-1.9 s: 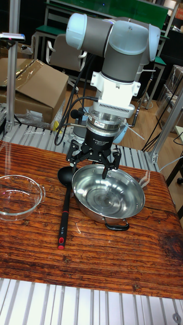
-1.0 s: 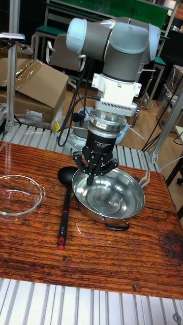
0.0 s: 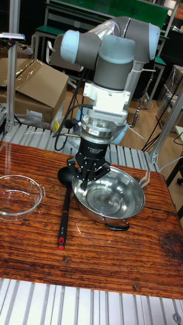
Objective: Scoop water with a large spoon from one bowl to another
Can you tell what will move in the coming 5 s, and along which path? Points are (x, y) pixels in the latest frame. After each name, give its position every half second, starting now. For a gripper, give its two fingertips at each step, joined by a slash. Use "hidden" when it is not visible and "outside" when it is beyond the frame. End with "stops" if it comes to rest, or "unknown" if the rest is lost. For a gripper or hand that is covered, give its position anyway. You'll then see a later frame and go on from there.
black two-finger gripper: (82, 190)/(84, 190) (81, 193)/(83, 194) (80, 195)/(83, 196) (80, 196)/(83, 196) (80, 194)/(82, 195) (77, 191)/(80, 191) (73, 186)/(75, 187) (69, 188)/(72, 189) (65, 204)/(68, 205) (65, 212)/(67, 212) (64, 217)/(67, 218)

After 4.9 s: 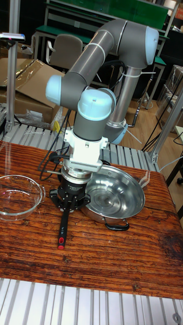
black ladle with red accents: (67, 204) (67, 204) (67, 204) (67, 204) (67, 204) (67, 204) (67, 204) (67, 204) (66, 204) (64, 204) (62, 202)
black two-finger gripper: (64, 218)/(67, 218) (65, 216)/(67, 217) (62, 215)/(65, 215) (57, 218)/(65, 219) (55, 222)/(68, 224) (57, 228)/(71, 229) (57, 232)/(70, 233) (56, 234)/(69, 235) (56, 235)/(68, 236) (56, 236)/(67, 237) (54, 234)/(65, 236)

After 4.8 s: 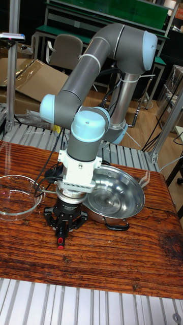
black ladle with red accents: (63, 204) (60, 200) (57, 195) (55, 190) (52, 184) (54, 182) (56, 181) (55, 187) (57, 185) (66, 180) (76, 177)
black two-finger gripper: (56, 236)/(66, 237) (52, 232)/(62, 233) (50, 227)/(60, 228) (48, 221)/(59, 223) (47, 215)/(58, 217) (49, 212)/(61, 214) (53, 212)/(64, 213) (55, 216)/(66, 217) (58, 214)/(69, 215) (66, 209)/(77, 210) (76, 205)/(86, 206)

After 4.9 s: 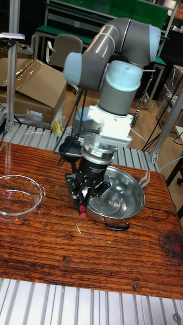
black ladle with red accents: (75, 177) (76, 178) (77, 179) (84, 175) (95, 167) (104, 161) (109, 159) (114, 157) (119, 155) (125, 159) (131, 163)
black two-finger gripper: (75, 205)/(86, 206) (78, 206)/(88, 206) (80, 206)/(90, 206) (88, 201)/(98, 201) (100, 193)/(110, 193) (109, 186)/(119, 186) (116, 184)/(125, 183) (122, 181)/(131, 180) (129, 179)/(138, 177) (140, 181)/(148, 179) (151, 184)/(158, 181)

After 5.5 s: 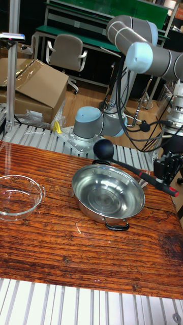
black ladle with red accents: (135, 169) (138, 178) (140, 188) (139, 195) (138, 199) (139, 201) (140, 204) (141, 205) (143, 205) (144, 205) (144, 205)
black two-finger gripper: (158, 189)/(164, 186) (163, 198)/(168, 194) (166, 206)/(171, 202) (165, 213)/(170, 209) (165, 217)/(169, 213) (166, 220)/(170, 215) (167, 222)/(171, 217) (167, 223)/(171, 218) (167, 223)/(171, 218) stops

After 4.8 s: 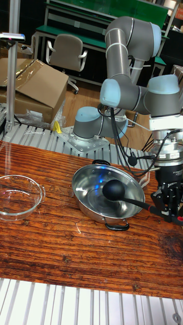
black ladle with red accents: (145, 204) (144, 205) (142, 205) (140, 205) (140, 204) (142, 203) (144, 205) (145, 206) (144, 206) (139, 206) (135, 206)
black two-finger gripper: (168, 222)/(172, 217) (166, 222)/(170, 217) (165, 221)/(169, 216) (163, 221)/(168, 216) (164, 221)/(168, 216) (165, 220)/(169, 215) (167, 220)/(171, 216) (168, 221)/(172, 216) (167, 220)/(171, 215) (162, 221)/(167, 216) (160, 221)/(164, 216)

